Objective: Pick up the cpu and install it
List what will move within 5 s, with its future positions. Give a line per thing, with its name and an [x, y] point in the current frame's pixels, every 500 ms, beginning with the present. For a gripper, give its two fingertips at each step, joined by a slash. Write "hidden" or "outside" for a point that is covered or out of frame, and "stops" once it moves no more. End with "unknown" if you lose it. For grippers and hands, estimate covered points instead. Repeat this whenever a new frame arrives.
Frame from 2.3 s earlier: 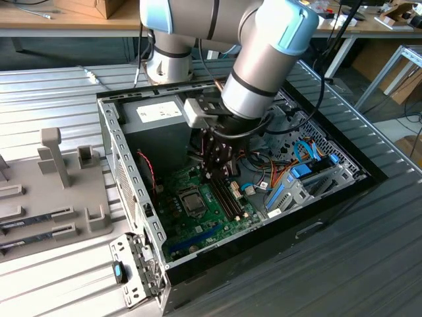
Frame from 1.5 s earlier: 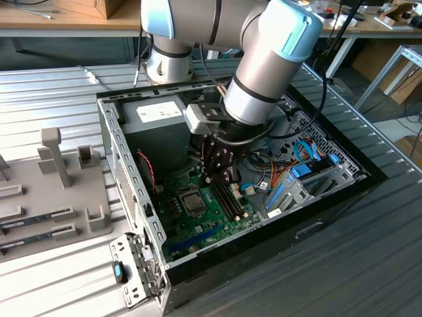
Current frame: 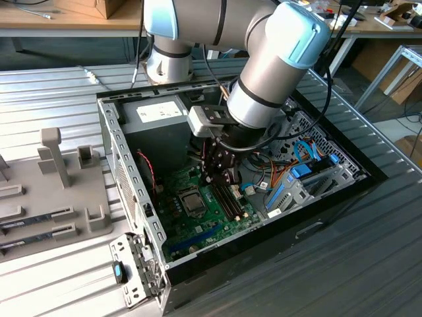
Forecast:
gripper: [205, 183]/[205, 183] [203, 179]/[203, 179] [202, 178]/[202, 178] [205, 179]/[205, 180] [206, 182]/[206, 182] [207, 184]/[207, 185] [208, 187]/[208, 187] [211, 192]/[212, 193] [213, 194]/[213, 194] [214, 199]/[214, 199] [215, 203]/[216, 204]

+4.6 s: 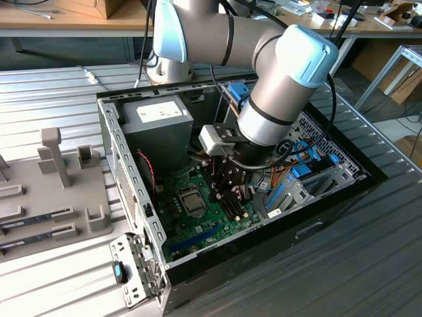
gripper: [214, 200]/[215, 200] [215, 203]/[215, 204] [212, 199]/[212, 200] [211, 196]/[211, 197] [208, 196]/[208, 196] [206, 197]/[206, 197] [206, 198]/[206, 198] stops

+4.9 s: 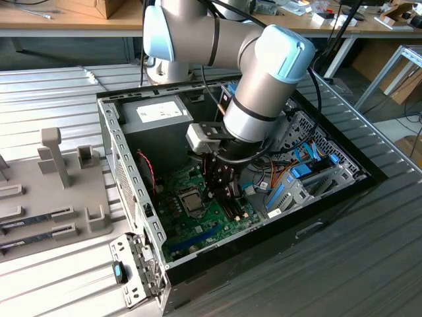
gripper: [206, 200]/[206, 201] [206, 200]/[206, 201] [205, 201]/[205, 201] [205, 201]/[205, 201] [205, 202]/[205, 202] [208, 204]/[208, 205] [207, 204]/[207, 204] [198, 189]/[198, 190] [198, 181]/[198, 182] [201, 174]/[201, 174] [206, 173]/[206, 173]

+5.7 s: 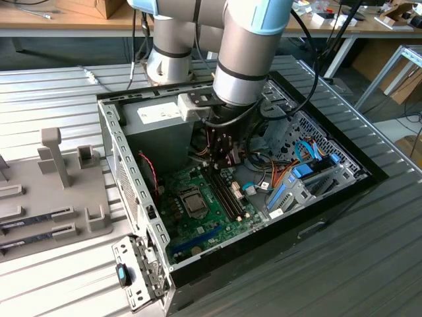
gripper: [214, 171]/[214, 171] [212, 167]/[212, 167] [211, 165]/[211, 165] [203, 168]/[203, 168] [201, 172]/[201, 173] [203, 176]/[203, 176] [204, 179]/[204, 179] [206, 184]/[206, 185] [209, 191]/[209, 191] [209, 194]/[209, 194] [209, 197]/[209, 197]

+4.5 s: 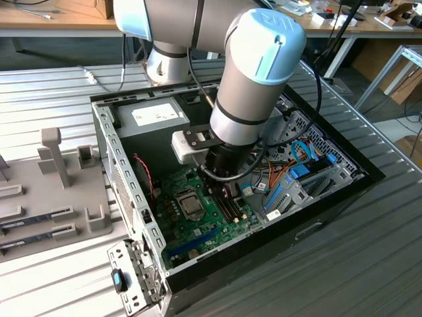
gripper: [209, 194]/[209, 194] [209, 197]/[209, 197] [209, 200]/[210, 200] [210, 204]/[210, 205] [210, 206]/[210, 206] [210, 207]/[210, 207] [213, 207]/[213, 208] [213, 209]/[214, 209] [214, 209]/[214, 209] [215, 203]/[215, 204] [216, 197]/[217, 197]

